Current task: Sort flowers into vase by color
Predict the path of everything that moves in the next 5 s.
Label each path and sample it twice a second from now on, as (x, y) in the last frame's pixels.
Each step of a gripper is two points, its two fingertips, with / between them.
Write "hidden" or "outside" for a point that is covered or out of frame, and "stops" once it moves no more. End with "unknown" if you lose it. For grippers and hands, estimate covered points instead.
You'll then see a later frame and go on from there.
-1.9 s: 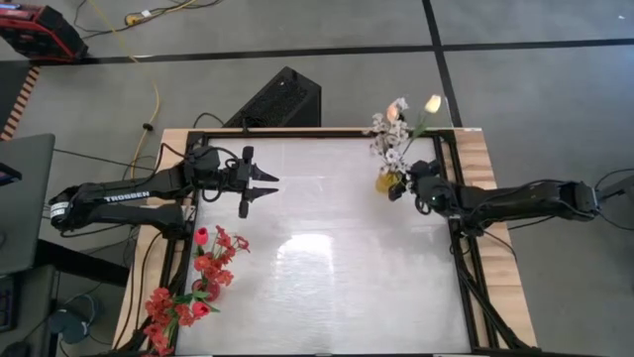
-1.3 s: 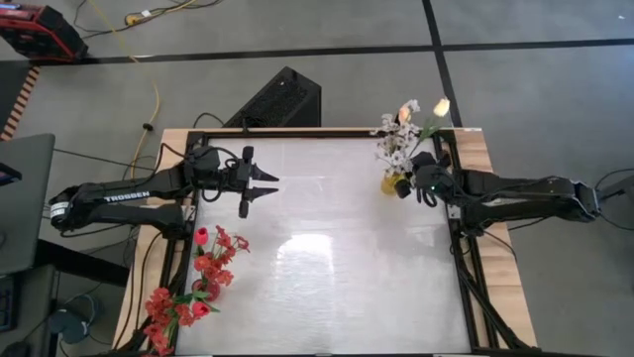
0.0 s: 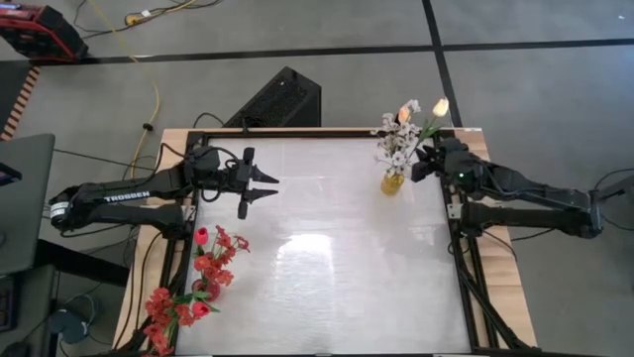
pale yellow tulip: (428, 128) (426, 127) (420, 127) (415, 131) (409, 136) (407, 143) (416, 145) stops
robot's left gripper: (279, 183)/(278, 191) (279, 183)/(278, 191) (279, 183)/(278, 191) (279, 183)/(278, 191) (279, 185)/(278, 193) (278, 185)/(278, 193) (279, 184)/(278, 193) (275, 181)/(275, 190) (251, 179)/(250, 187) (245, 179)/(246, 187) (252, 182)/(253, 189)
robot's right gripper: (416, 149)/(424, 146) (415, 143)/(421, 141) (413, 143)/(413, 143) (411, 148)/(412, 147) (405, 155)/(405, 155) (401, 162)/(403, 161) (402, 166)/(411, 161) (414, 170)/(423, 162) (414, 206)/(417, 198) (409, 233)/(409, 232) (389, 224)/(389, 223)

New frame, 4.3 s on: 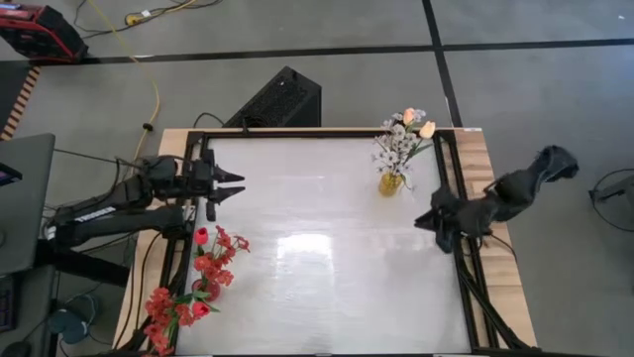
robot's left gripper: (245, 179)/(245, 187) (250, 181)/(252, 188) (252, 184)/(253, 191) (254, 190)/(255, 197) (255, 190)/(256, 196) (254, 189)/(256, 195) (253, 193)/(255, 200) stops
robot's right gripper: (415, 225)/(416, 220) (399, 228)/(399, 228) (385, 218)/(385, 218) (390, 217)/(390, 217) (392, 204)/(392, 204) (392, 200)/(393, 197) stops

